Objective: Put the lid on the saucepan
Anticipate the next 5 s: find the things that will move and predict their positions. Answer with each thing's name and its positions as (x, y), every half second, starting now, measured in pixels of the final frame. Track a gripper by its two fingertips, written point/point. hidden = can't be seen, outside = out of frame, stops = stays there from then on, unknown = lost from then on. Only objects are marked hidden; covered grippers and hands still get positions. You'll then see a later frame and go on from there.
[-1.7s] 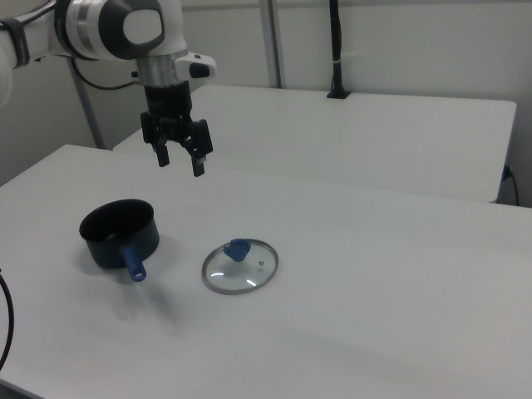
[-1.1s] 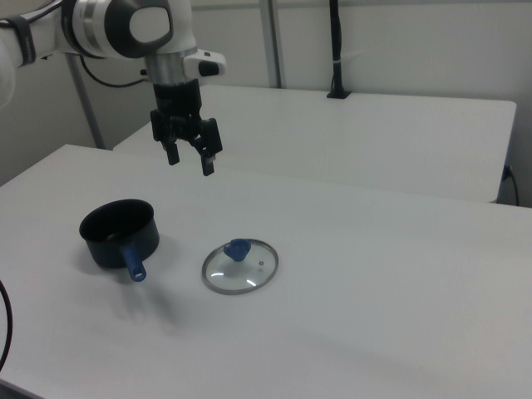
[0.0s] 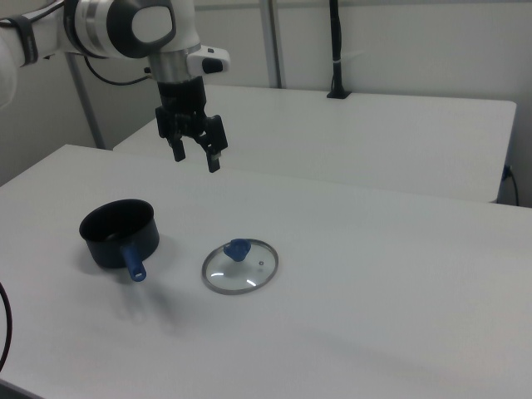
glass lid with blue knob: (240, 266) (240, 266) (240, 266) (240, 266) (241, 266) (241, 266) (242, 267) (242, 266) (242, 265) (241, 258) (233, 224)
gripper: (215, 170)/(183, 161) (222, 179)/(191, 170) (245, 210)/(215, 201) (253, 236)/(224, 226) (256, 251)/(228, 241) (255, 257)/(228, 248) (254, 258)/(228, 249) (252, 258)/(229, 250) (248, 259)/(230, 252) (249, 252)/(231, 246) (241, 214)/(223, 208)

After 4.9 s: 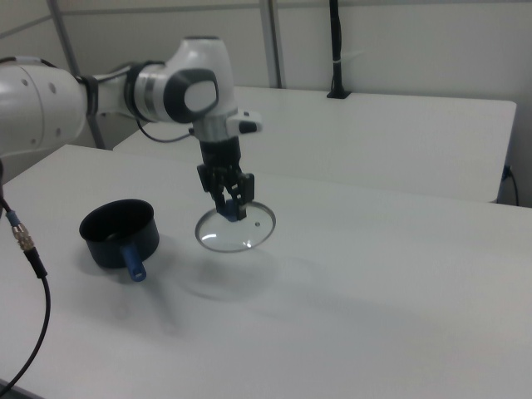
glass lid with blue knob: (235, 226) (223, 217) (211, 209) (192, 203) (160, 203) (129, 202) (121, 207) (117, 213) (115, 217) stops
gripper: (242, 219)/(224, 213) (240, 211)/(222, 204) (229, 200)/(212, 194) (186, 190)/(170, 185) (126, 184)/(111, 181) (126, 192)/(112, 189) (124, 202)/(109, 199) (117, 208)/(102, 206) (118, 208)/(101, 206) (122, 208)/(98, 204) (124, 184)/(100, 179)

